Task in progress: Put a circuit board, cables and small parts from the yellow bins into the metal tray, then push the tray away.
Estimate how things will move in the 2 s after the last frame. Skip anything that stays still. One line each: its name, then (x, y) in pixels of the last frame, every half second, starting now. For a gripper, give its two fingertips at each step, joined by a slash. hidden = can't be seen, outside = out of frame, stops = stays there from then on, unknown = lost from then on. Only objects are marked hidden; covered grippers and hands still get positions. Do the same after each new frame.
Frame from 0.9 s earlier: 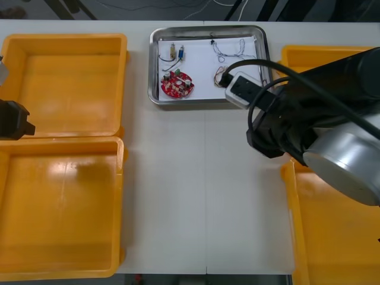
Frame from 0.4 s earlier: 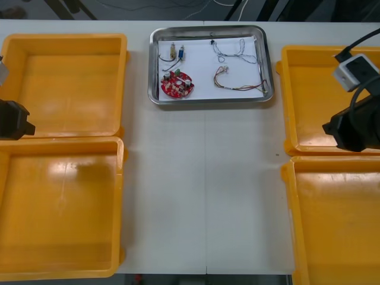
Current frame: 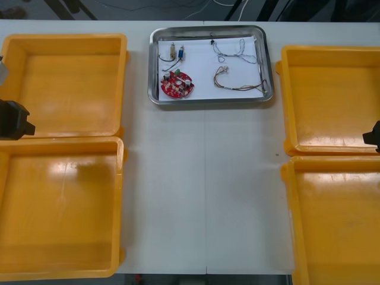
robot's right gripper: (365, 140)/outside (373, 163)/outside stops

